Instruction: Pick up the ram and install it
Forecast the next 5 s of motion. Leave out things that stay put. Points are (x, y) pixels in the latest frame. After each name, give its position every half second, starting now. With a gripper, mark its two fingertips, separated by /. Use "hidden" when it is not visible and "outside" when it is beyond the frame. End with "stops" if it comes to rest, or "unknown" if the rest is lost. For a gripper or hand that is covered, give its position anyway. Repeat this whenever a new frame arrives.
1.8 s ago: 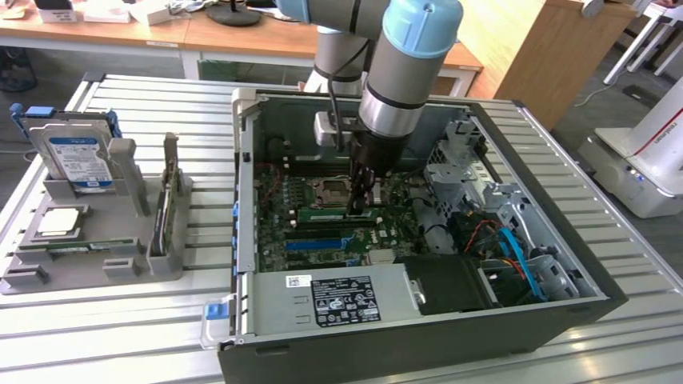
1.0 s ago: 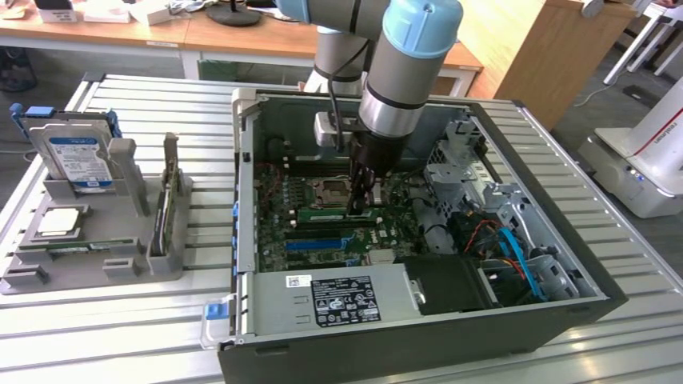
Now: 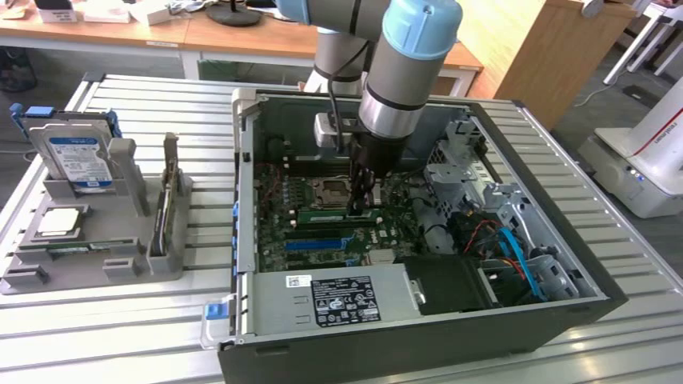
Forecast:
black robot gripper: (354, 217)/(354, 212) (354, 217)/(354, 212) (354, 217)/(354, 212) (354, 217)/(354, 213) (354, 218)/(354, 213) (355, 218)/(354, 211) (355, 218)/(354, 210) (356, 218)/(355, 207) (356, 215)/(355, 204) (357, 212)/(356, 201) (358, 209)/(357, 197)

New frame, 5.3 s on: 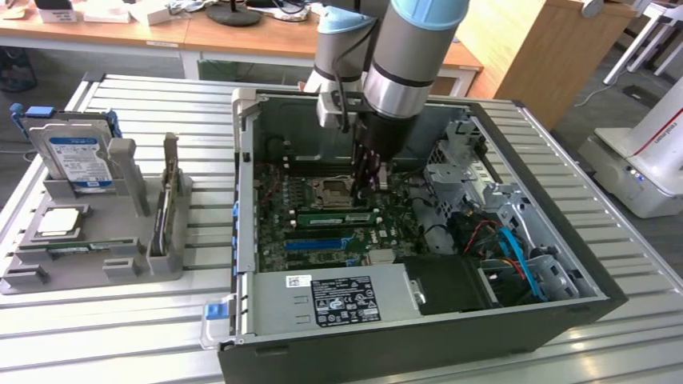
black robot gripper: (359, 207)/(357, 195) (359, 206)/(358, 194) (359, 204)/(358, 193) (359, 203)/(358, 191) (360, 202)/(359, 190) (360, 202)/(359, 190) (360, 202)/(359, 190) (362, 202)/(361, 190) (369, 202)/(368, 190) stops

